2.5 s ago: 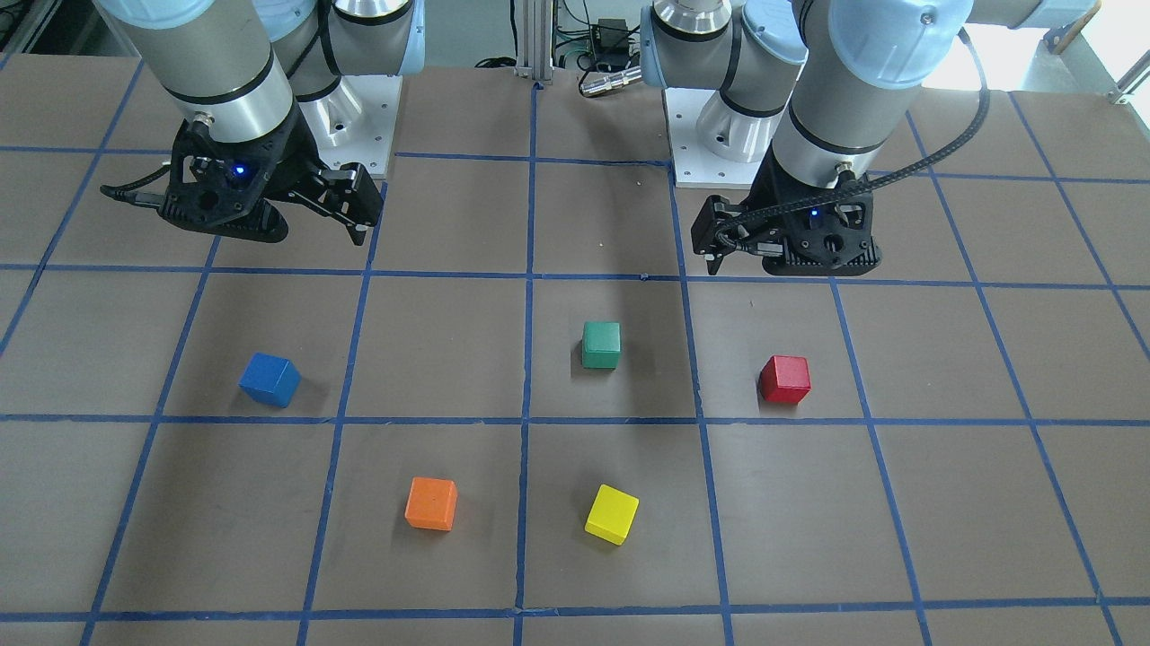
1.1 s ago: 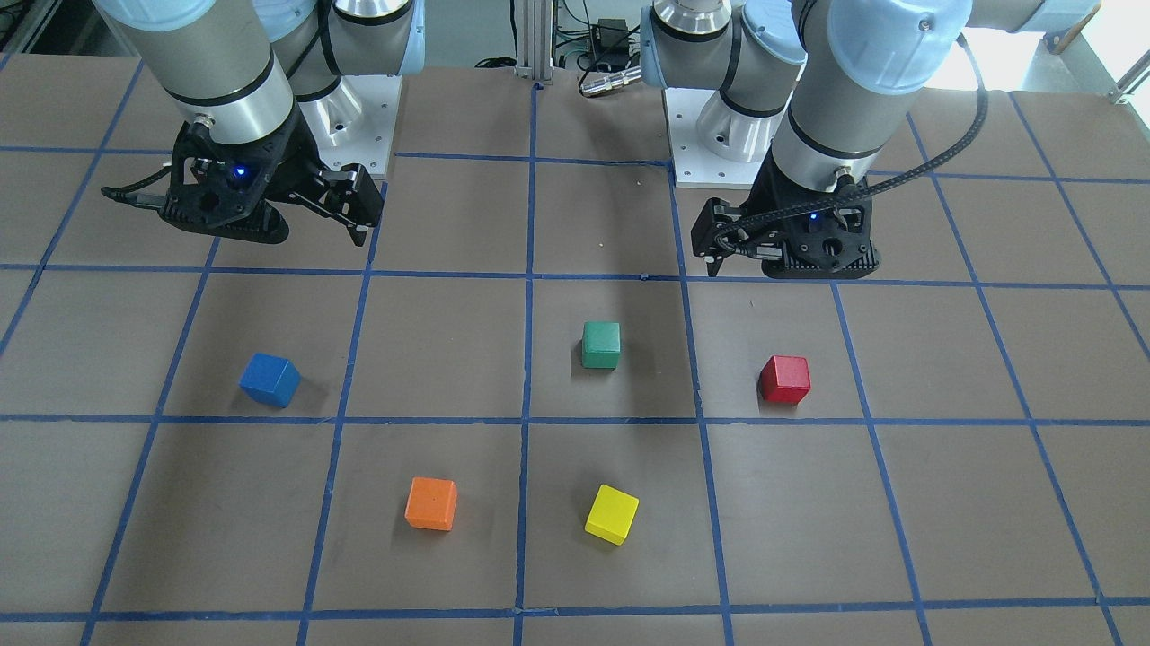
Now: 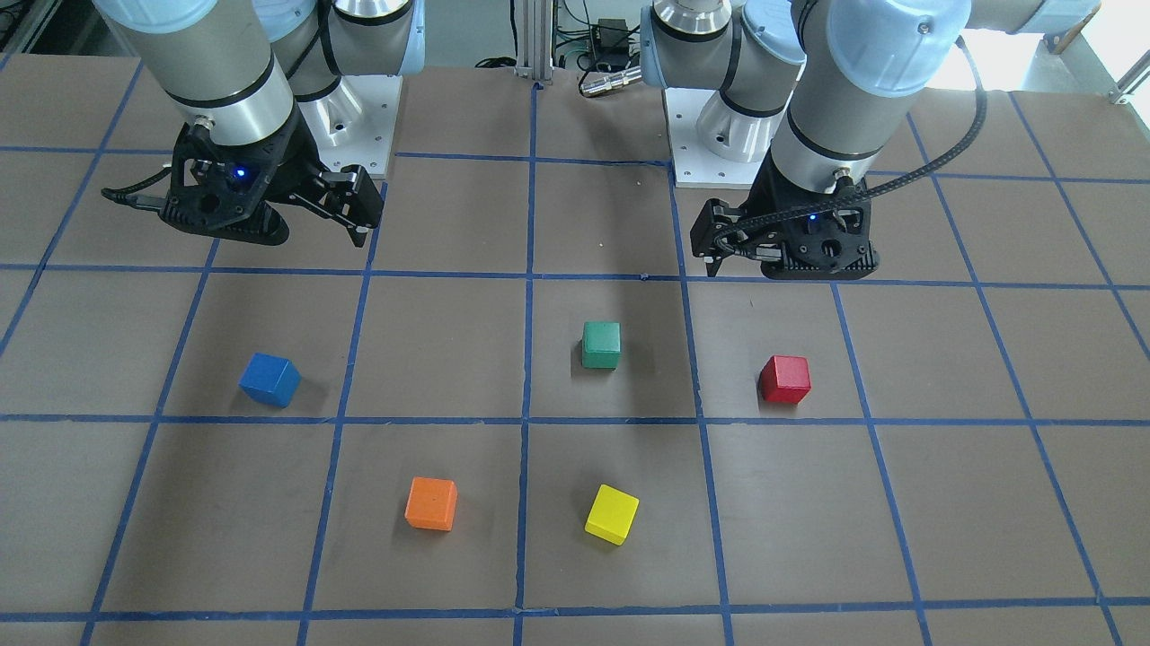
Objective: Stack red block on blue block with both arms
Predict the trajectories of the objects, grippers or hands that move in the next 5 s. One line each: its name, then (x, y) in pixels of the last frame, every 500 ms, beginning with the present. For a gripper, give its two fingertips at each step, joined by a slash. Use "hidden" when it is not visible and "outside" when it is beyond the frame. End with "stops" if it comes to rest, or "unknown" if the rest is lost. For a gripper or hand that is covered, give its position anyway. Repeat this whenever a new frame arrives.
robot's left gripper: (794, 269)/(714, 270) (792, 269)/(713, 270) (791, 269)/(713, 270) (791, 269)/(713, 270) (792, 269)/(714, 268) (840, 310)/(764, 310) (859, 352)/(788, 351) (842, 362)/(776, 354) (827, 375)/(765, 365) (824, 379)/(769, 370) (833, 378)/(796, 373)

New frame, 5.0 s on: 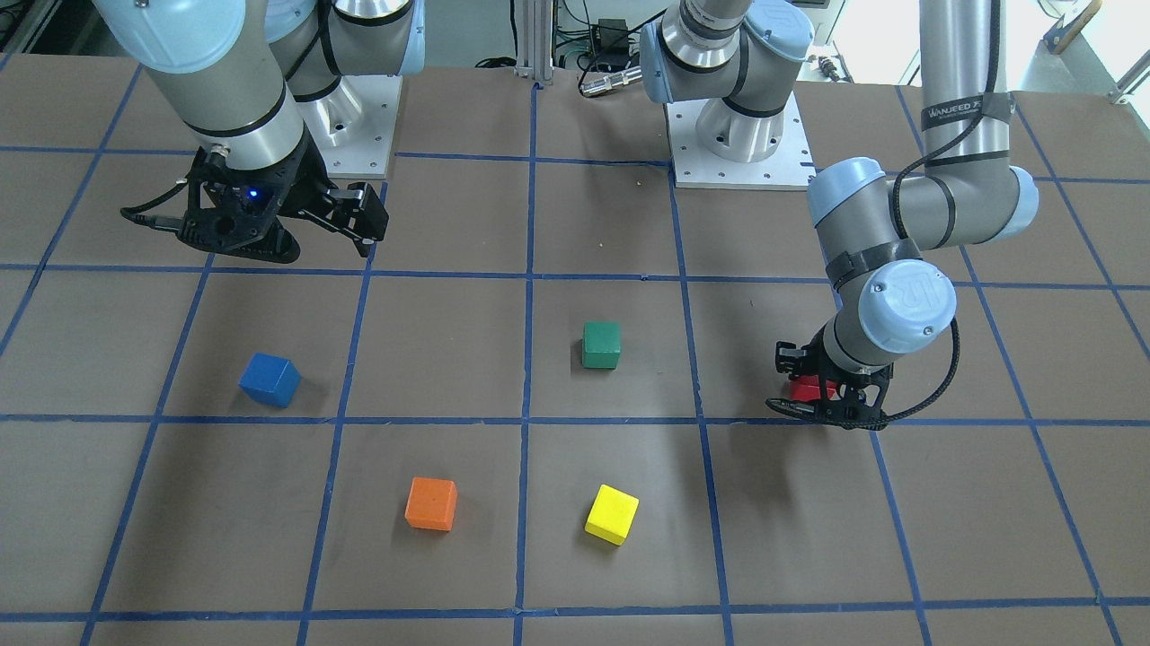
red block: (812, 382) (746, 380) (680, 378) (617, 378) (564, 380) (523, 384) (510, 389) stops
robot's left gripper: (832, 378)/(795, 373) (840, 387)/(799, 380) (737, 382)/(696, 377) (639, 366)/(599, 364) (573, 366)/(534, 364) (546, 381)/(508, 379) (534, 382)/(497, 379) (541, 380)/(486, 376) (574, 382)/(506, 379) (665, 380)/(588, 387) (770, 355)/(688, 351)
robot's right gripper: (365, 249)/(284, 237) (365, 249)/(283, 237) (361, 250)/(279, 238) (348, 251)/(264, 240) (347, 251)/(263, 241) (347, 252)/(263, 242) (348, 252)/(263, 242) (347, 255)/(263, 245) (346, 256)/(261, 246) (348, 261)/(263, 250) (352, 274)/(268, 262)

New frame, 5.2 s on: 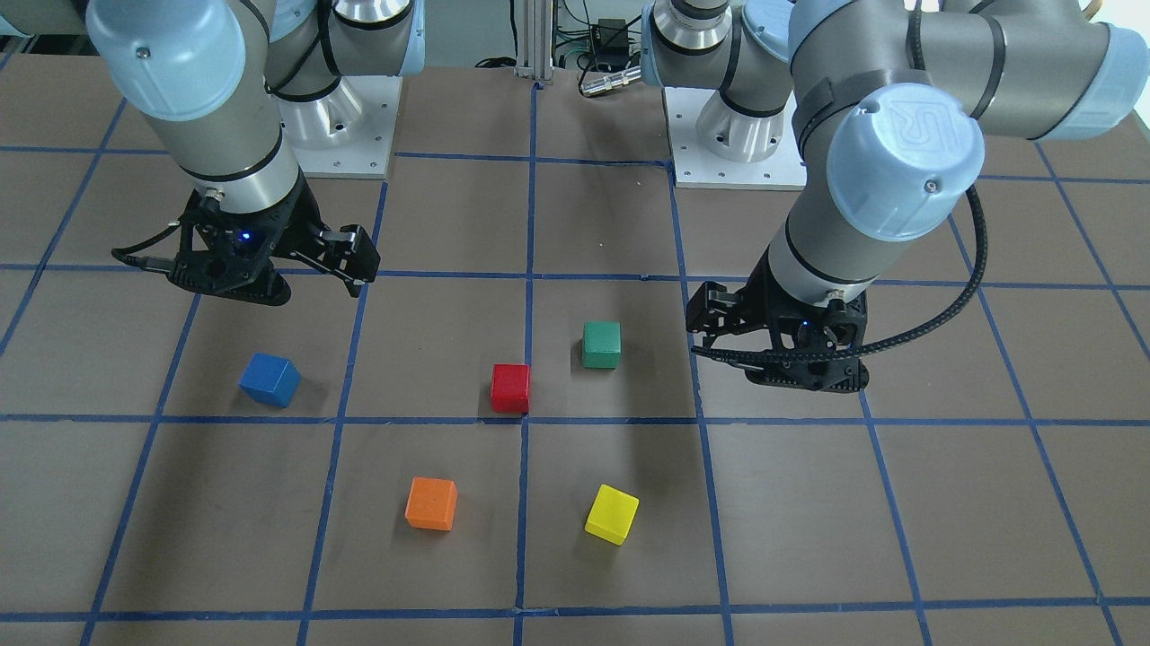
red block: (510, 388) (510, 388) (510, 388) (510, 388) (510, 388) (510, 387) (509, 385) (506, 382) (484, 383) (411, 398) (295, 402)
robot's right gripper: (356, 288)/(274, 275) (387, 322)/(310, 304) (461, 358)/(390, 341) (515, 373)/(448, 359) (541, 380)/(477, 369) (548, 386)/(485, 378) (537, 380)/(479, 372) (526, 378)/(490, 374) (519, 378)/(480, 372) (438, 384)/(394, 379) (320, 389)/(274, 384)

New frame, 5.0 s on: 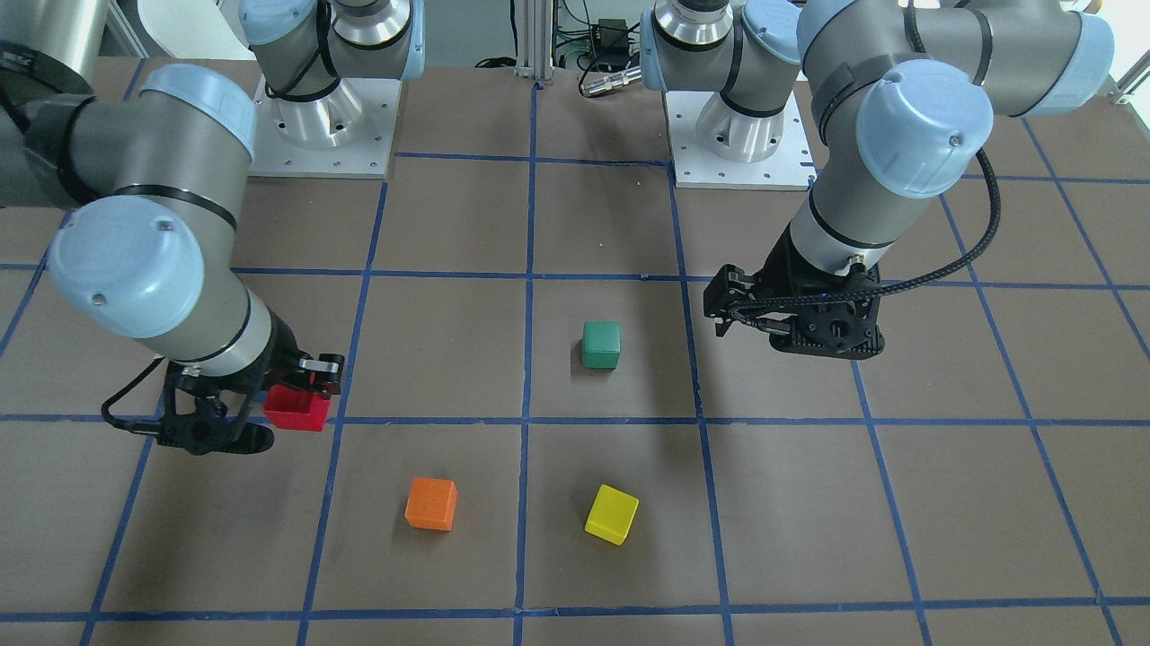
red block: (298, 404) (263, 390) (231, 376) (241, 372) (252, 367) stops
robot's right gripper: (330, 389)/(283, 384) (261, 380)/(216, 376) (258, 366)/(216, 359) (270, 372)/(230, 362) (277, 360)/(238, 350) (279, 355)/(241, 345) (280, 356)/(241, 347) (264, 354)/(224, 344) (274, 355)/(234, 345) stops

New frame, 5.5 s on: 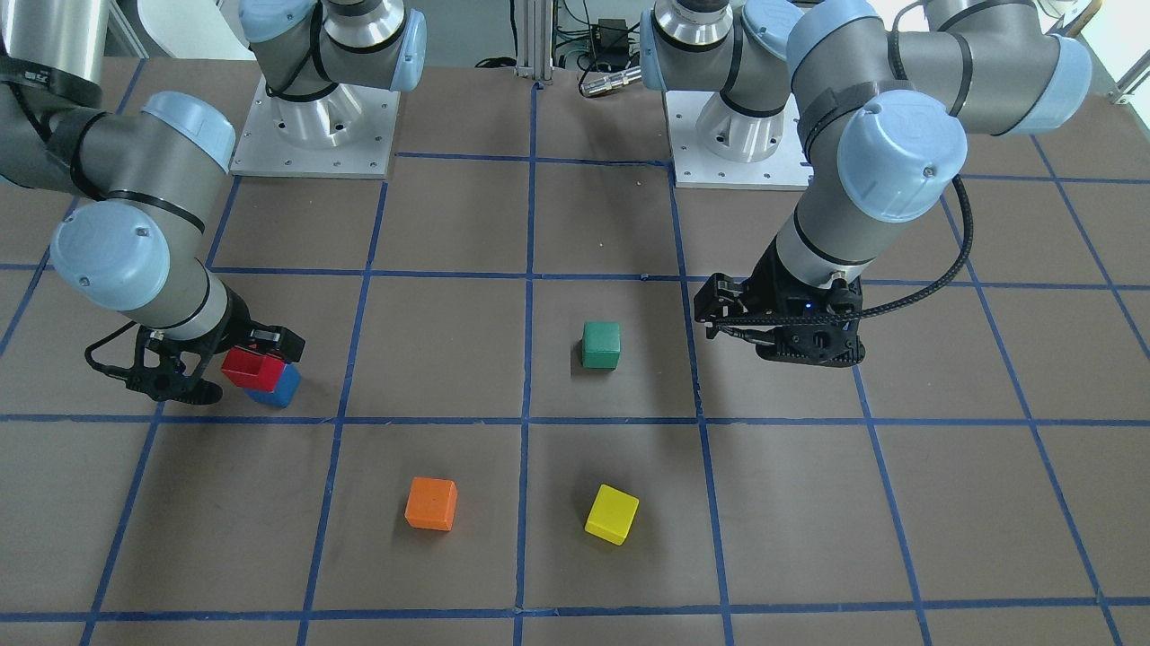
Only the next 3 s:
robot's left gripper: (788, 338)/(714, 331) (794, 335)/(718, 329) (813, 308)/(735, 303) (828, 271)/(745, 269) (822, 291)/(739, 290) (819, 303)/(735, 301) (817, 294)/(732, 291)
robot's right gripper: (288, 355)/(222, 340) (279, 351)/(207, 335) (274, 324)/(190, 310) (321, 303)/(234, 291) (353, 273)/(265, 265) (356, 255)/(267, 248) (357, 255)/(270, 249)

